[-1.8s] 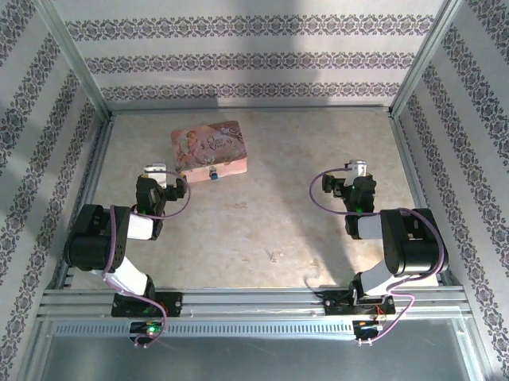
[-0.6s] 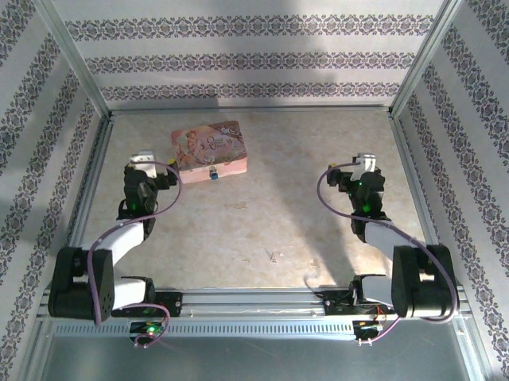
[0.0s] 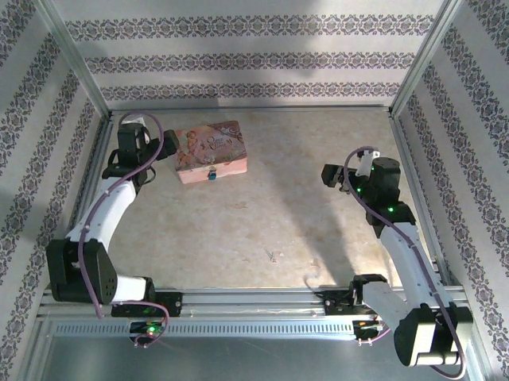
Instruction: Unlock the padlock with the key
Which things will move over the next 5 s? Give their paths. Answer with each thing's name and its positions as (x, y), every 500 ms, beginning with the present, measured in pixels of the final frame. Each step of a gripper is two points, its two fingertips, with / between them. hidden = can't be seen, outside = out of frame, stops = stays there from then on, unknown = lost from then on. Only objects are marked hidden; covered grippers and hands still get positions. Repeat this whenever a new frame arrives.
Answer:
pink illustrated tin box: (209, 152) (209, 152) (210, 152) (231, 153) (254, 160) (262, 162) stops
small blue padlock: (212, 175) (215, 174) (213, 175) (231, 175) (247, 182) (252, 185) stops
robot's left gripper: (143, 146)/(170, 137) (163, 151)/(182, 138) (175, 146)/(191, 133) (199, 141)/(216, 132) (224, 142)/(242, 136) (223, 143)/(244, 139) (188, 155)/(213, 151) (178, 157)/(205, 153) (176, 156)/(204, 152) (176, 156)/(203, 152) (179, 160)/(204, 154)
robot's right gripper: (327, 167)/(352, 171) (312, 191)/(335, 194) (302, 201)/(325, 202) (293, 209)/(315, 208) (286, 220)/(305, 220) (276, 241)/(293, 239) (270, 259)/(282, 255) (272, 262)/(279, 258) (274, 261)/(279, 259) (277, 260)/(277, 260) (278, 233)/(278, 233)

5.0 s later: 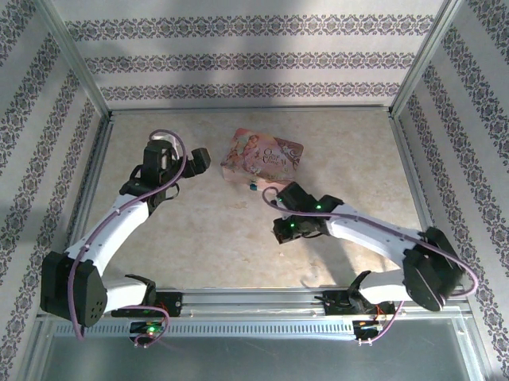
small silver keys on a ring: hidden hidden hidden hidden (273, 168) (267, 164) (259, 159) (251, 153) (249, 153) stops
robot's left gripper: (179, 160)/(204, 154) (213, 169)/(225, 156) (249, 166)/(257, 156) (263, 165)/(269, 157) (268, 163)/(271, 160) (270, 162)/(270, 161) (264, 155)/(264, 155) (249, 142)/(249, 143) stops
robot's right gripper: (278, 234)/(278, 234) (281, 195)/(281, 195) (275, 178)/(275, 178) (273, 174)/(273, 174) (273, 174)/(273, 174) (273, 171)/(273, 171) (276, 168)/(283, 167) (272, 150)/(278, 148) (254, 154)/(257, 151) (250, 155)/(252, 153) (248, 156)/(250, 154)

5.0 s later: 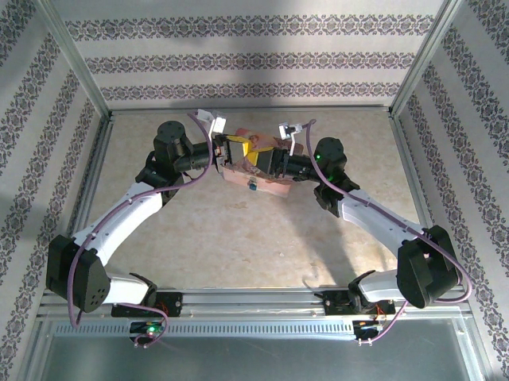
small silver keys on a ring: (247, 156) (247, 156) (254, 158) (261, 166) (267, 175) (270, 176) (269, 174) (267, 172) (265, 172) stops
robot's left gripper: (250, 144)/(250, 144) (250, 144)/(250, 144) (237, 133)/(246, 142) (206, 155)/(224, 162) (217, 186)/(232, 187) (232, 194)/(245, 195) (237, 188)/(250, 190) (241, 180)/(253, 183) (244, 183)/(254, 185) (247, 185)/(256, 186) (249, 183)/(256, 184)
robot's right gripper: (248, 156)/(250, 154) (249, 155)/(249, 155) (255, 156)/(255, 156) (269, 164)/(269, 164) (271, 174)/(271, 174) (274, 175)/(274, 175) (271, 173)/(271, 173) (268, 173)/(268, 173) stops

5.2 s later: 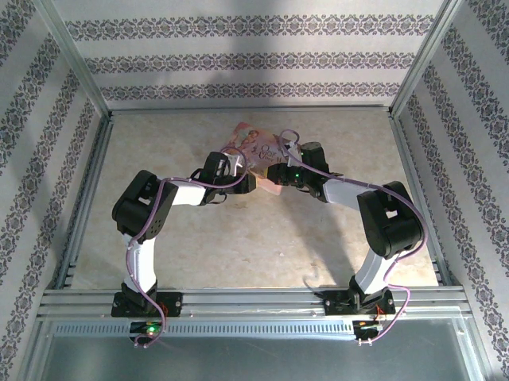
robot's left gripper: (249, 183)/(256, 183) (251, 182)/(255, 181) (254, 182)/(258, 181) (258, 182)/(261, 181) stops
robot's right gripper: (265, 173)/(265, 173) (265, 173)/(265, 173) (268, 173)/(268, 173) (275, 194)/(275, 194) (277, 202)/(277, 202) (275, 198)/(275, 198) (273, 195)/(273, 195) (271, 191)/(271, 191) (270, 189)/(270, 189) stops

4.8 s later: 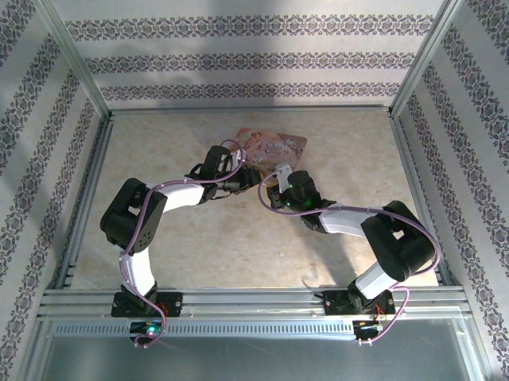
robot's left gripper: (260, 181)/(263, 180) (261, 180)/(263, 178) (260, 178)/(263, 177) (259, 174)/(262, 173) (259, 174)/(261, 172) (260, 176)/(262, 175) (260, 182)/(263, 180) (259, 184)/(264, 180) (253, 189)/(261, 184) (235, 185)/(242, 179) (227, 194)/(233, 187)
robot's right gripper: (268, 187)/(268, 187) (268, 185)/(268, 185) (267, 183)/(267, 183) (263, 177)/(263, 177) (263, 176)/(263, 176) (264, 180)/(264, 180) (264, 185)/(264, 185) (263, 188)/(263, 188) (262, 191)/(262, 191) (262, 192)/(262, 192) (259, 194)/(259, 194)

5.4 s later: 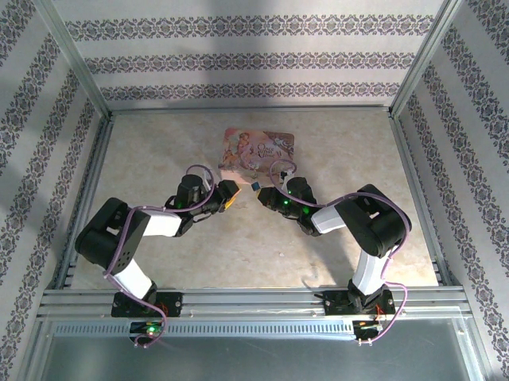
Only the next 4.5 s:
robot's left gripper: (235, 196)/(240, 188) (244, 191)/(248, 183) (249, 189)/(252, 181) (251, 190)/(254, 183) (253, 189)/(256, 184) (255, 185)/(256, 182) (255, 183)/(256, 182) (253, 184)/(253, 184) (250, 190)/(250, 190) (250, 193)/(250, 192)
robot's right gripper: (258, 193)/(258, 193) (258, 193)/(258, 193) (258, 193)/(258, 193) (257, 193)/(257, 193) (257, 192)/(257, 192) (257, 192)/(257, 192) (258, 189)/(260, 191) (273, 185)/(278, 187) (281, 182)/(297, 176) (272, 204)/(285, 182)

